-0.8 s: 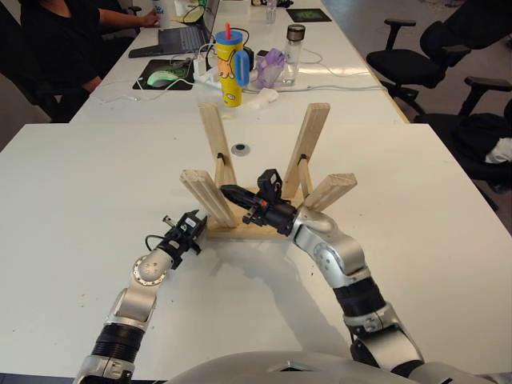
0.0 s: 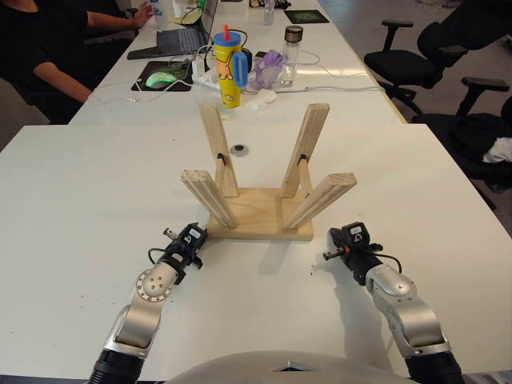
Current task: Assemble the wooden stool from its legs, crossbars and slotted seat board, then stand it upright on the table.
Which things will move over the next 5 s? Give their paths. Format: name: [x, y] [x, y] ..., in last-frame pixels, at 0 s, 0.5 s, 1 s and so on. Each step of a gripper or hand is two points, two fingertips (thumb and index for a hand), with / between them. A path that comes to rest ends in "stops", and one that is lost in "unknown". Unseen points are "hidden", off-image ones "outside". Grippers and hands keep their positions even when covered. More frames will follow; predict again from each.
wooden stool: [262, 181] [257, 179] [252, 178] [247, 176] [247, 175] [246, 174] [227, 159] [181, 124] [124, 109] [117, 112] [116, 112]
white drink cup: [161, 13] [161, 13] [161, 13] [161, 13] hidden hidden hidden hidden [112, 5] [122, 19] [116, 1]
left gripper: [198, 222]/[207, 230] [190, 222]/[198, 233] [182, 222]/[190, 237] [174, 222]/[181, 240] [184, 216]/[191, 233] [195, 211]/[201, 226] [180, 184]/[186, 194] [128, 126]/[134, 126] [69, 99]/[74, 96] [70, 116]/[78, 114] [156, 172]/[178, 179]
right gripper: [330, 230]/[333, 228] [328, 229]/[332, 226] [327, 228]/[332, 224] [326, 227]/[331, 222] [314, 235]/[321, 227] [303, 243]/[311, 232] [294, 247]/[303, 235] [289, 245]/[298, 233] [280, 244]/[289, 232] [274, 246]/[283, 235] [274, 246]/[283, 235]
human hand on the left: [93, 95]/[93, 102] [87, 100]/[87, 108] [81, 104]/[81, 113] [75, 109]/[74, 118] [81, 102]/[80, 111] [87, 95]/[85, 104] [90, 92]/[88, 101] [87, 93]/[86, 102] outside outside outside
human hand on the right: [151, 14]/[152, 7] [150, 15]/[152, 8] [150, 15]/[153, 9] [149, 16]/[153, 10] outside outside outside outside [103, 8]/[108, 5] [118, 26]/[121, 21] [112, 4]/[115, 1]

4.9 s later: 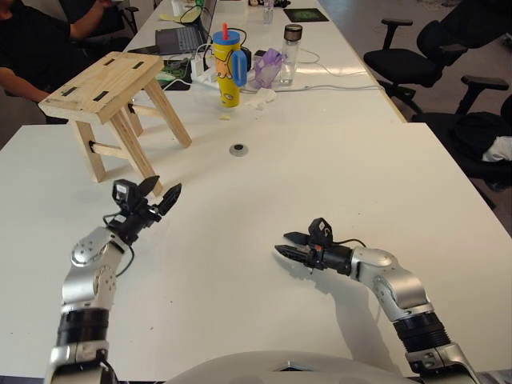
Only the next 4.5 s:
white drink cup: [117, 1] [115, 1] [113, 1] [126, 2] [154, 4] [174, 6] stops
left gripper: [159, 176]/[182, 183] [142, 155]/[162, 162] [125, 133]/[142, 141] [140, 113]/[157, 116] [167, 100]/[180, 98] [179, 99]/[184, 97] [178, 98]/[184, 96] [164, 92]/[172, 90] [146, 87]/[161, 88] [136, 85]/[154, 86]
right gripper: [274, 246]/[283, 235] [272, 245]/[280, 234] [269, 243]/[277, 232] [275, 179]/[289, 172] [284, 112]/[304, 109] [293, 110]/[313, 106] [299, 114]/[319, 111] [299, 117]/[319, 114] [302, 119]/[322, 116] [303, 120]/[323, 117]
human hand on the left: outside outside outside outside outside [89, 59]/[93, 64] outside [162, 80]/[167, 71] stops
human hand on the right: [112, 4]/[115, 1] [110, 4]/[115, 1] [109, 3]/[114, 1] [120, 5]/[124, 1] [146, 7]/[149, 2] [160, 11]/[164, 4] [148, 16]/[152, 8] outside outside outside

